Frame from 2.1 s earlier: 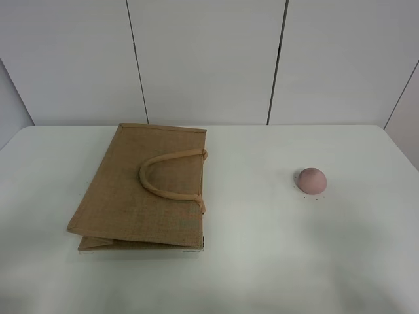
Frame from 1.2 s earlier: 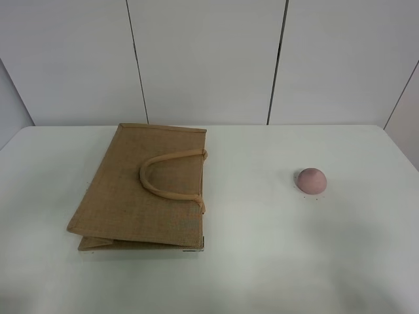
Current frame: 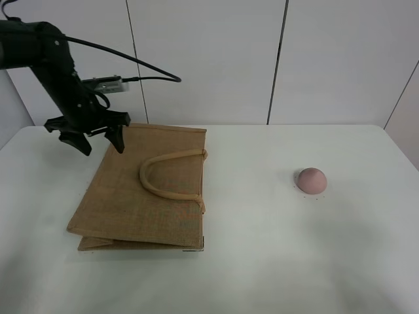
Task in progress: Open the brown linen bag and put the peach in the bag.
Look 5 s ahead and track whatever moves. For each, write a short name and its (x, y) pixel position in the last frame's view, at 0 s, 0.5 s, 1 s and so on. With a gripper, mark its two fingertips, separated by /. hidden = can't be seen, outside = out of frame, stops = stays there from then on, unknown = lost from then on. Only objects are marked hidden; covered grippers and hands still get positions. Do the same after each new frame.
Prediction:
brown linen bag: (147, 188) (147, 188) (147, 190) (148, 189) (149, 187) (150, 185) (153, 178) (155, 170) (158, 162) stops
left gripper: (88, 155)/(121, 152) (127, 167)/(158, 167) (134, 180)/(163, 180) (137, 163)/(159, 164) (139, 141)/(153, 142) (140, 119)/(148, 120) (130, 89)/(138, 91) (119, 60)/(128, 62) (109, 30)/(118, 32) stops
right gripper: outside outside outside outside outside outside outside outside outside (335, 176)/(385, 174) (304, 173)/(343, 171)

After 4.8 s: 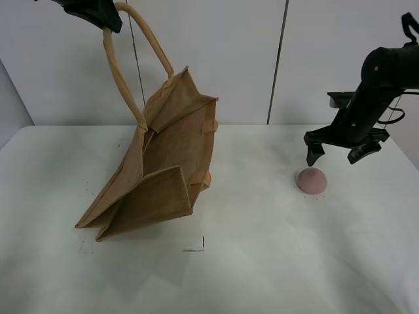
pink peach: (312, 181) (312, 181) (312, 179) (305, 122) (236, 117) (185, 124) (169, 148) (155, 170) (154, 170) stops
right gripper: (310, 166)/(351, 163) (295, 185)/(331, 182) (307, 182)/(314, 179) (301, 127)/(305, 124) (231, 121)/(236, 122) (178, 128)/(183, 131) (161, 151)/(165, 155) (150, 171)/(156, 174) (190, 163)/(210, 160) (230, 155)/(265, 145) (275, 150)/(314, 143)

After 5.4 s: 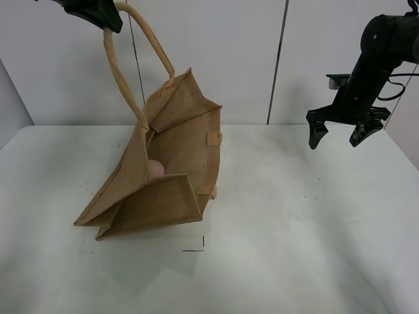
brown linen bag: (161, 164) (161, 164) (161, 164) (162, 165) (164, 169) (169, 185) stops
left gripper: (109, 30)/(118, 32) (109, 30)/(118, 32) (109, 30)/(118, 32) (109, 32)/(118, 34) (117, 46)/(126, 48) (156, 120)/(165, 122) (160, 148)/(178, 149) (137, 132)/(162, 137) (95, 130)/(123, 130) (76, 125)/(105, 122) (24, 139)/(59, 140)
right gripper: (312, 148)/(354, 146) (342, 183)/(394, 180) (392, 251)/(416, 250) outside outside outside outside outside outside outside outside

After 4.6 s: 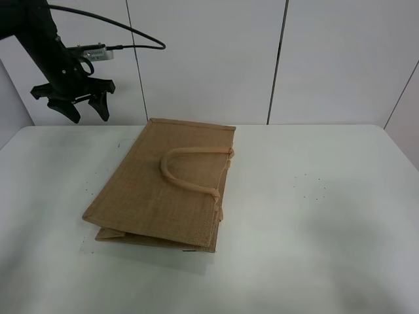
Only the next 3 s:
left gripper: (77, 122)/(106, 120) (3, 146)/(41, 147) outside outside outside outside outside

